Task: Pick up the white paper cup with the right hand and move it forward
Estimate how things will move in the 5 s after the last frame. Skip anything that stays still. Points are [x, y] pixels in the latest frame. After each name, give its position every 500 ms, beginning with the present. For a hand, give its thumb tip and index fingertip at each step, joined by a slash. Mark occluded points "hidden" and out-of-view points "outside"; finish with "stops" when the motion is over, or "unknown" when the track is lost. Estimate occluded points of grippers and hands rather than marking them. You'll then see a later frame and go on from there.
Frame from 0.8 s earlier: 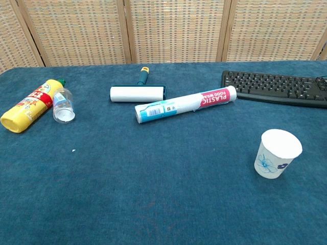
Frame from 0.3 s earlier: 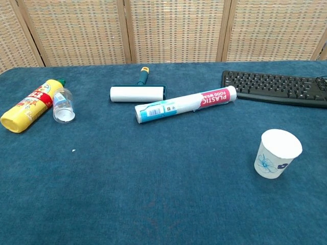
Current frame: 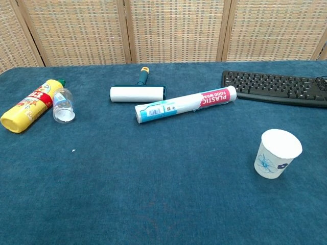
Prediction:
white paper cup with flower print: [276, 153] [276, 153] [276, 153] [276, 153] [275, 152] [274, 153] [276, 151] [264, 137] [244, 123] [239, 115] [257, 119]
right robot hand: outside [326, 164]/[307, 103] [318, 167]/[294, 112] [303, 169]/[277, 124] [293, 168]/[269, 127] [285, 165]/[268, 130] [282, 158]/[276, 133] [268, 141]/[268, 119] [248, 126]/[251, 108] [244, 120]/[246, 101] [263, 128]/[258, 101]

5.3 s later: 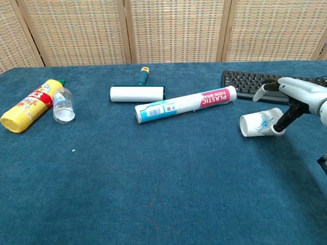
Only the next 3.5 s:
white paper cup with flower print: [263, 123] [264, 125] [264, 126] [260, 119] [251, 108] [247, 113] [252, 124] [258, 130]
right robot hand: [263, 132]/[254, 100] [250, 138]/[242, 110] [253, 139]/[246, 116] [248, 128]/[247, 106] [237, 112]/[243, 90] [237, 112]/[246, 93] [245, 123]/[255, 103] [261, 128]/[266, 94]

